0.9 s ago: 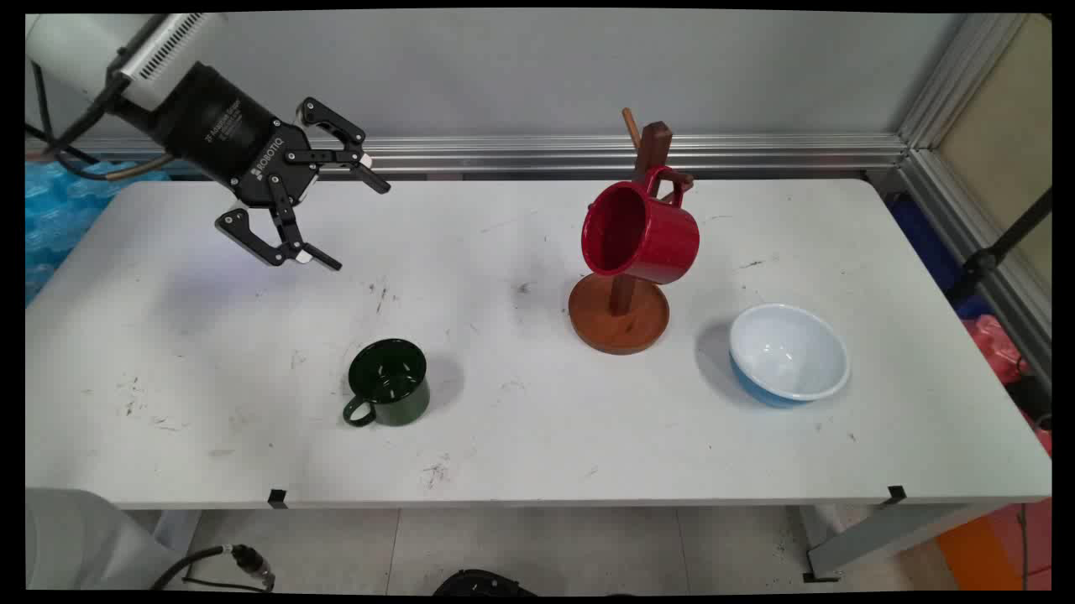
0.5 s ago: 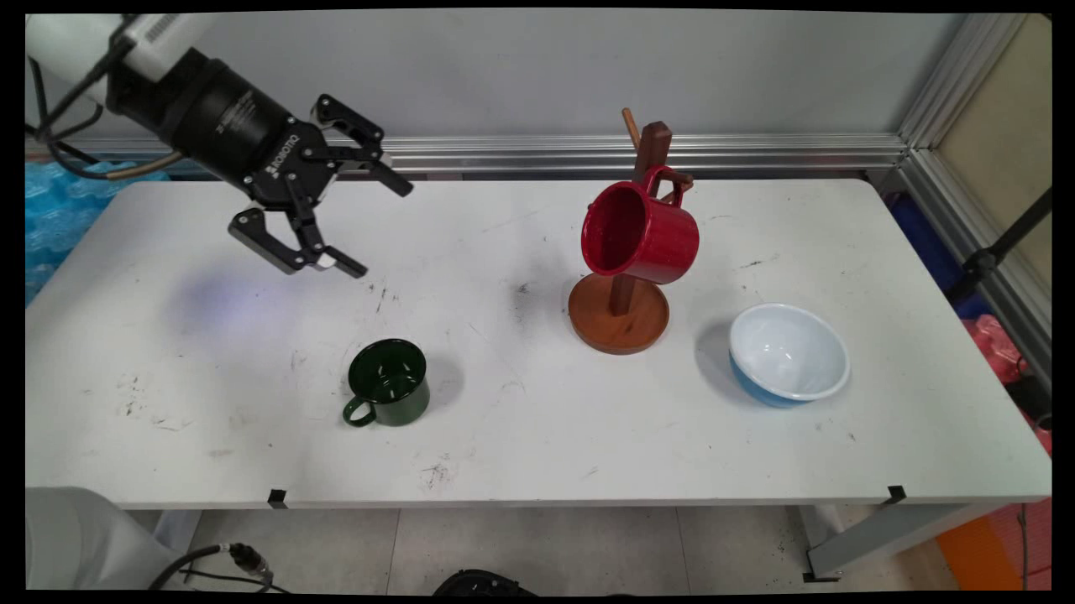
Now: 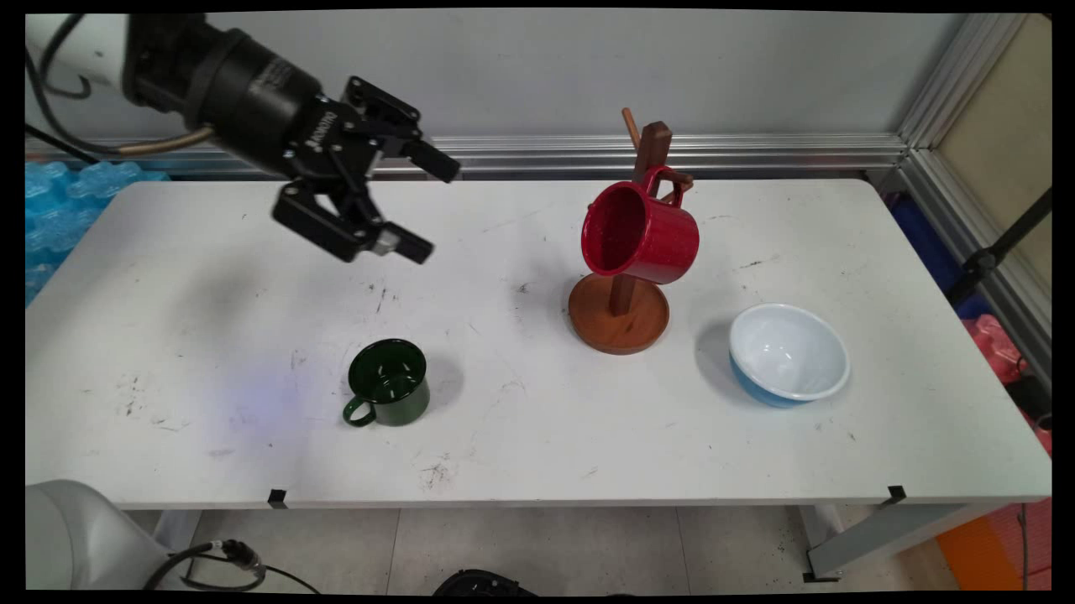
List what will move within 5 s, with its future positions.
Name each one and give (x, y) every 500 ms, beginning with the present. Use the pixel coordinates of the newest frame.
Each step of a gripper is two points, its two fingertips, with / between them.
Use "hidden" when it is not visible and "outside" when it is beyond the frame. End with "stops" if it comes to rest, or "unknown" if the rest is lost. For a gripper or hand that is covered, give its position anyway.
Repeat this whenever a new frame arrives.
red mug: (642, 230) (642, 230) (642, 230) (642, 230) (642, 230) (642, 230) (644, 231) (650, 232) (656, 234) (666, 229) (675, 233)
black robot gripper: (428, 255)/(455, 173) (504, 260)/(499, 198) (565, 261)/(546, 208) (624, 261)/(593, 218) (671, 263)/(631, 225) (685, 266)/(645, 230) (682, 264)/(648, 235) (675, 258)/(650, 238) (668, 252)/(652, 242) (676, 244)/(664, 237) (688, 245)/(676, 237)

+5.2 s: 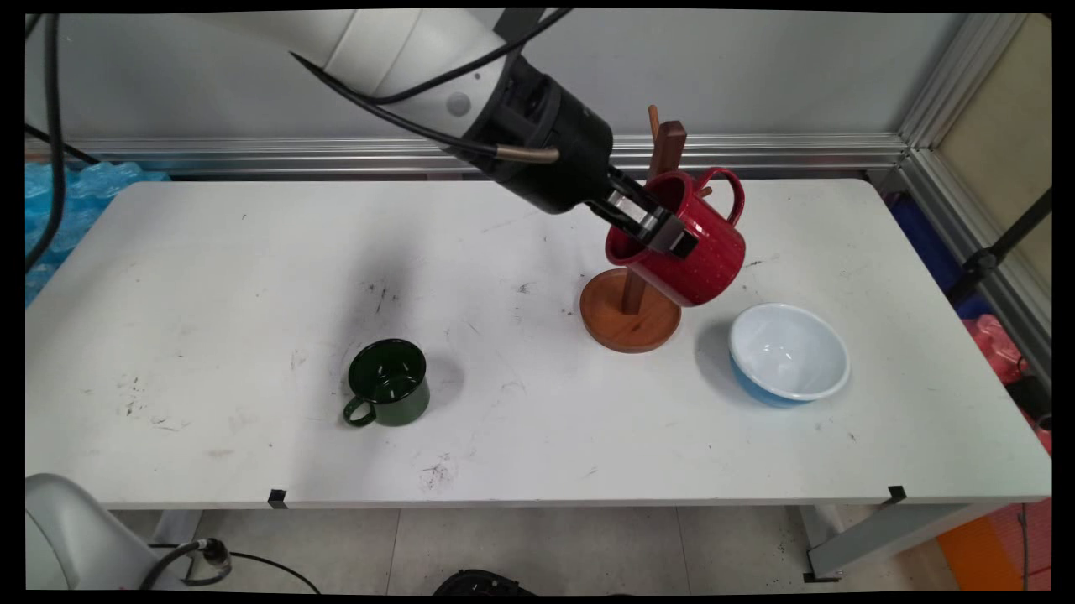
red mug: (679, 237) (669, 248) (635, 248) (572, 244) (501, 227) (447, 213) (418, 210) (406, 217) (408, 230) (416, 243) (424, 257)
black robot gripper: (692, 248)/(680, 240) (681, 259)/(669, 249) (644, 261)/(633, 251) (577, 256)/(569, 246) (502, 239)/(496, 230) (450, 227)/(446, 219) (423, 227)/(421, 217) (413, 237)/(411, 227) (414, 251)/(413, 241) (423, 264)/(421, 254) (431, 278)/(429, 268)

